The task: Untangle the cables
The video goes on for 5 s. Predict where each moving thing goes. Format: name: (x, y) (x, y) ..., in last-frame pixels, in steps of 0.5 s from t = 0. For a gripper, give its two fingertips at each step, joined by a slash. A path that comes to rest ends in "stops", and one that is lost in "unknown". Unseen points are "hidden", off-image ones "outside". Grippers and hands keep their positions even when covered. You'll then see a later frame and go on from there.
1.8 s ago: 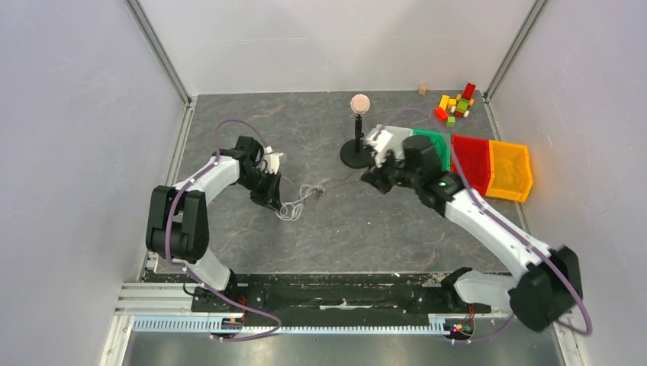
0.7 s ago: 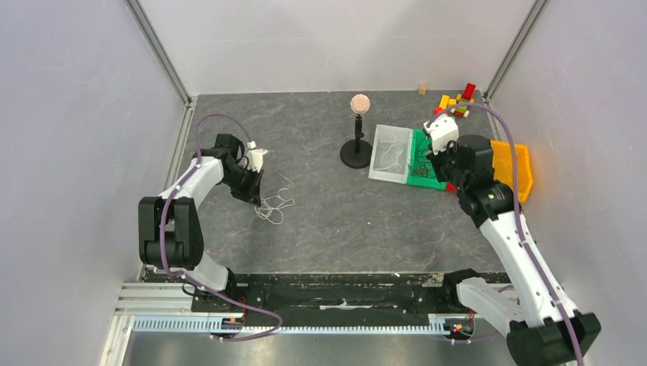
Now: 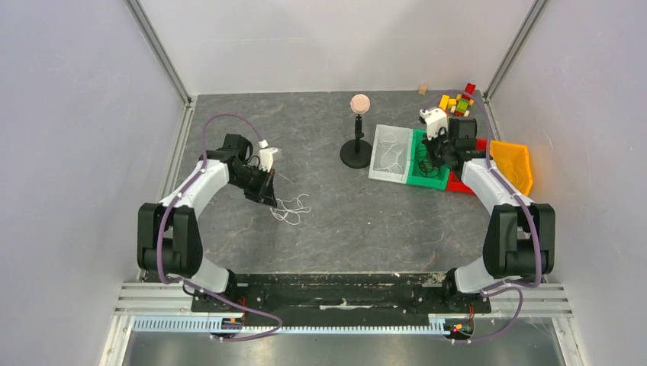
white cable: (290, 209) (333, 220) (349, 238) (360, 258) (374, 259) (384, 243) (379, 217) (386, 180) (401, 160) (400, 138) (409, 150)
robot's left gripper: (277, 205)/(277, 205) (316, 212)/(316, 212) (335, 227)/(335, 227) (350, 239)/(350, 239) (360, 240)/(360, 240) (374, 225)/(374, 225) (371, 193)/(371, 193) (368, 149)/(368, 149) (397, 121)/(397, 121) (394, 110)/(394, 110) (395, 127)/(395, 127)
robot's right gripper: (428, 155)/(428, 154) (418, 162)/(443, 145) (403, 208)/(424, 186) (397, 214)/(417, 190) (395, 215)/(412, 191) (377, 228)/(387, 201) (379, 220)/(379, 219) (403, 203)/(403, 202) (407, 195)/(429, 179) (438, 183)/(462, 169) (413, 161)/(422, 150)

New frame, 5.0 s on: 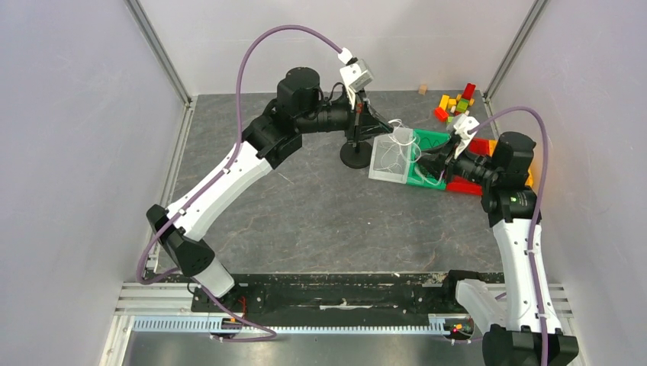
white cable: (409, 151) (392, 189) (398, 197) (395, 178) (399, 174) (397, 160) (397, 137) (364, 190) (358, 194) (357, 197) (356, 200)
robot's left gripper: (394, 129)/(394, 129) (360, 153)/(368, 166) (342, 202)/(347, 223) (366, 198)/(374, 217) (385, 198)/(393, 214) (383, 207)/(383, 207) (302, 178)/(302, 178) (359, 169)/(359, 169) (364, 180)/(364, 180) (362, 184)/(362, 184) (359, 186)/(359, 186)
robot's right gripper: (416, 158)/(420, 153) (396, 173)/(396, 172) (391, 160)/(392, 160) (391, 141)/(391, 140) (391, 135)/(392, 135) (393, 126)/(393, 126) (454, 101)/(454, 101) (369, 185)/(369, 184) (364, 182)/(367, 175) (362, 186)/(363, 179) (362, 191)/(363, 184)

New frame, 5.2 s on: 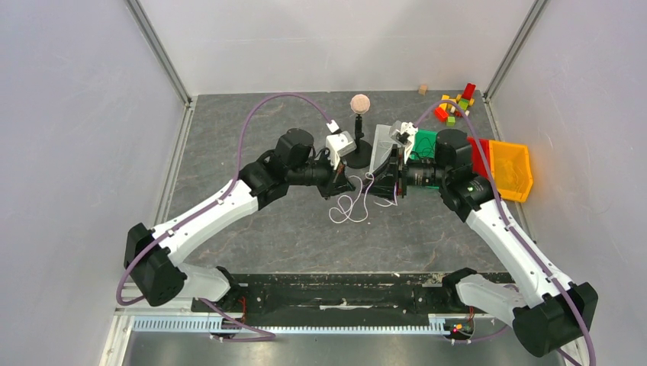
white cable: (356, 201) (355, 197) (359, 197) (368, 200) (374, 194) (386, 171) (392, 155) stops
robot's left gripper: (355, 187)/(355, 187) (351, 182)/(351, 182) (357, 185)/(357, 185) (359, 189)/(359, 189) (363, 191)/(363, 191) (342, 168)/(352, 180) (328, 160)/(341, 171) (321, 157)/(334, 167) (316, 159)/(329, 169) stops
robot's right gripper: (361, 190)/(362, 183) (361, 189)/(362, 183) (359, 181)/(363, 173) (361, 180)/(365, 171) (361, 175)/(362, 174) (388, 148)/(389, 148) (404, 126)/(404, 126) (395, 134)/(395, 134) (398, 149)/(399, 149) (393, 142)/(400, 142) (388, 132)/(406, 131)

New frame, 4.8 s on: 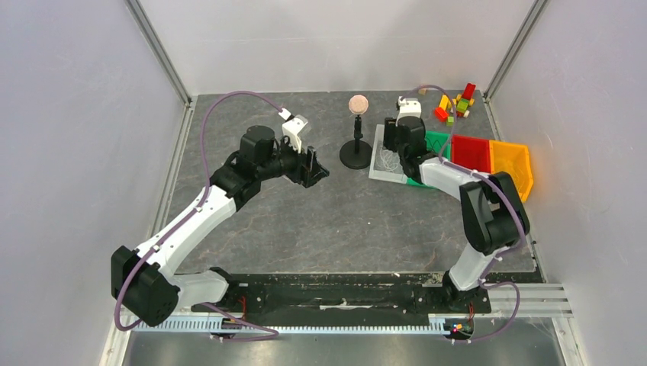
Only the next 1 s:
robot's left gripper: (315, 162)/(328, 172) (305, 165)/(324, 176) (249, 182)/(271, 185)
robot's right gripper: (388, 135)/(404, 134) (388, 143)/(416, 138) (418, 161)/(448, 152)

